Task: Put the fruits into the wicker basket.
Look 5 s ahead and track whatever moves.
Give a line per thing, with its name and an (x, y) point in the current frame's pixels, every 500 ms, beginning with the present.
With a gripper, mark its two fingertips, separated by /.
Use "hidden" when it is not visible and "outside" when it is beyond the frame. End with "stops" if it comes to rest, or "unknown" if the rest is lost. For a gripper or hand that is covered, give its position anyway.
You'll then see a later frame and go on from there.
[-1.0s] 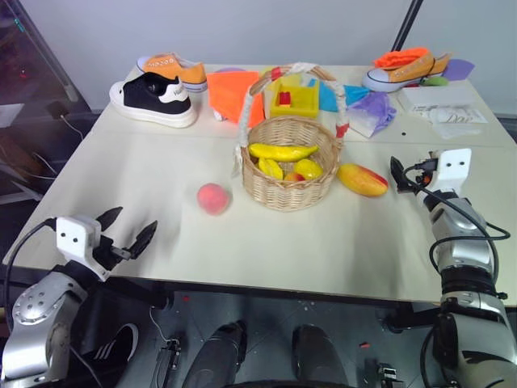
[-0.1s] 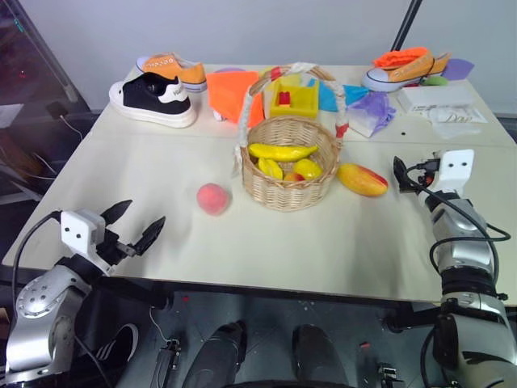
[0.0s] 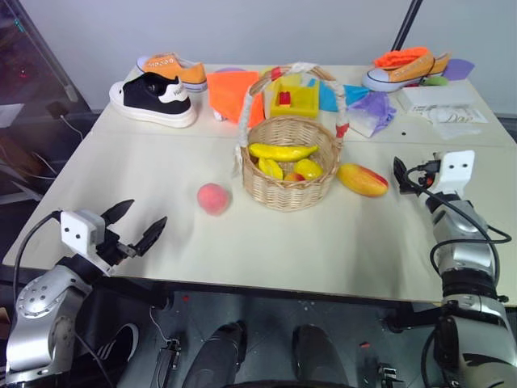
red and yellow mango: (363, 179) (363, 179) (363, 179) (363, 179) (372, 181) (356, 169) (300, 141) (284, 154) (288, 153) stops
pink peach: (212, 199) (212, 199) (212, 199) (212, 199) (212, 199) (212, 199) (212, 199) (212, 199) (212, 199) (212, 199) (215, 186)
left gripper: (134, 200)/(167, 217) (182, 183)/(210, 209) (212, 178)/(235, 209) (219, 188)/(241, 217) (219, 188)/(241, 217) (210, 183)/(234, 210) (204, 179)/(231, 204) (189, 176)/(220, 198) (176, 174)/(209, 190) (193, 182)/(222, 196) (207, 174)/(234, 185)
right gripper: (395, 157)/(435, 154) (372, 188)/(404, 171) (352, 187)/(379, 167) (346, 192)/(371, 171) (355, 191)/(377, 173) (338, 183)/(364, 161) (285, 153)/(310, 133) (287, 176)/(312, 148) (318, 214)/(339, 177) (316, 211)/(337, 171) (317, 202)/(339, 162)

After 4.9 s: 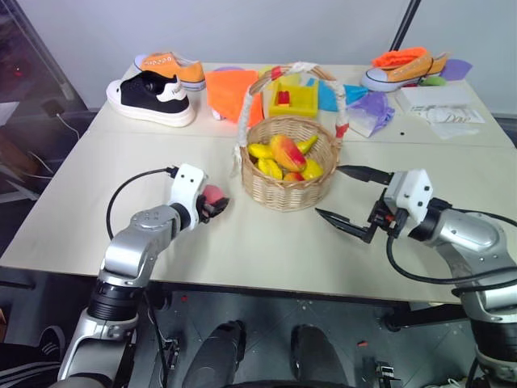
red and yellow mango: (288, 153) (288, 153) (286, 152) (283, 152) (280, 152) (283, 150) (347, 149) (444, 158) stops
pink peach: (211, 200) (236, 144) (272, 140) (272, 155) (269, 162) (272, 158) (334, 152) (427, 159) stops
wicker fruit basket: (291, 150) (291, 150) (289, 147) (286, 149) (281, 149) (285, 146) (349, 145) (443, 157) stops
left gripper: (203, 187)/(229, 198) (227, 132)/(259, 144) (255, 127)/(287, 140) (211, 154)/(241, 170) (179, 176)/(208, 196) (165, 184)/(196, 206) (177, 179)/(205, 202) (201, 170)/(224, 195) (201, 174)/(223, 198) (203, 174)/(224, 199) (156, 171)/(188, 185)
right gripper: (315, 209)/(336, 167) (322, 183)/(349, 146) (324, 173)/(356, 140) (333, 155)/(369, 130) (325, 137)/(359, 119) (325, 129)/(345, 120) (399, 132)/(411, 129) (507, 154)/(515, 150) (481, 147)/(515, 146) (425, 157)/(477, 141) (285, 209)/(307, 178)

